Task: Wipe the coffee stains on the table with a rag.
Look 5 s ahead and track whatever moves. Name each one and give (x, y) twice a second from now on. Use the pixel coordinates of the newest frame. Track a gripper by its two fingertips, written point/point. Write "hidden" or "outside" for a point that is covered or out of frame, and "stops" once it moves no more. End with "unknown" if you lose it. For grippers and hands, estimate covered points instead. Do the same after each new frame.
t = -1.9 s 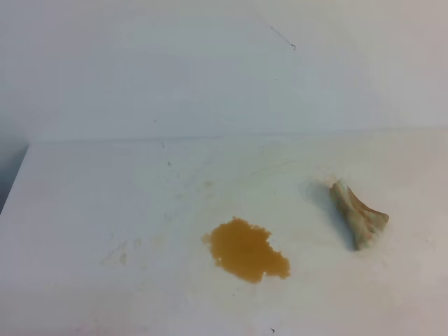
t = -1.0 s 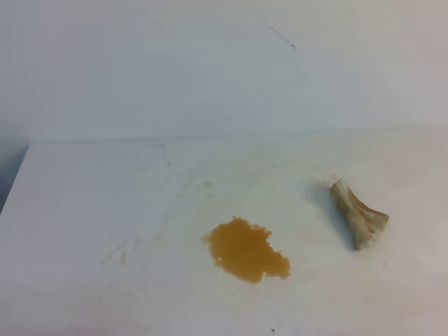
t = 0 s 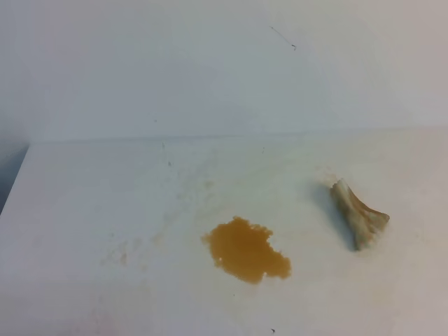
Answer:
stained beige rag: (358, 214) (358, 214) (358, 214) (358, 214) (358, 214) (358, 214) (358, 214) (355, 211) (252, 233) (212, 237) (228, 221)
black robot gripper: outside outside outside outside outside outside (352, 227)/(349, 213) (354, 228)/(347, 218) (259, 250)/(255, 242) (223, 253)/(219, 246) (238, 236)/(235, 229)

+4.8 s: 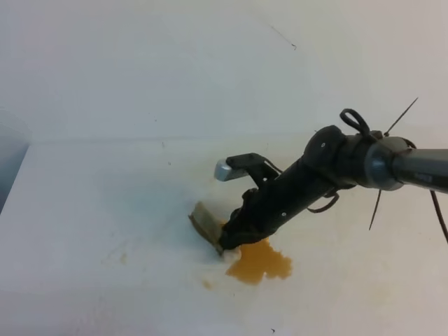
stained beige rag: (214, 232) (250, 205) (286, 178) (276, 219) (233, 266) (203, 248) (197, 280) (333, 245) (395, 165) (369, 227) (369, 227)
black robot gripper: (223, 247)/(220, 239) (261, 220)/(257, 212) (298, 192)/(294, 186) (286, 237)/(281, 230) (249, 288)/(241, 280) (219, 269)/(212, 259) (211, 297)/(205, 289) (345, 267)/(342, 255) (402, 185)/(400, 173) (391, 180)/(389, 167) outside

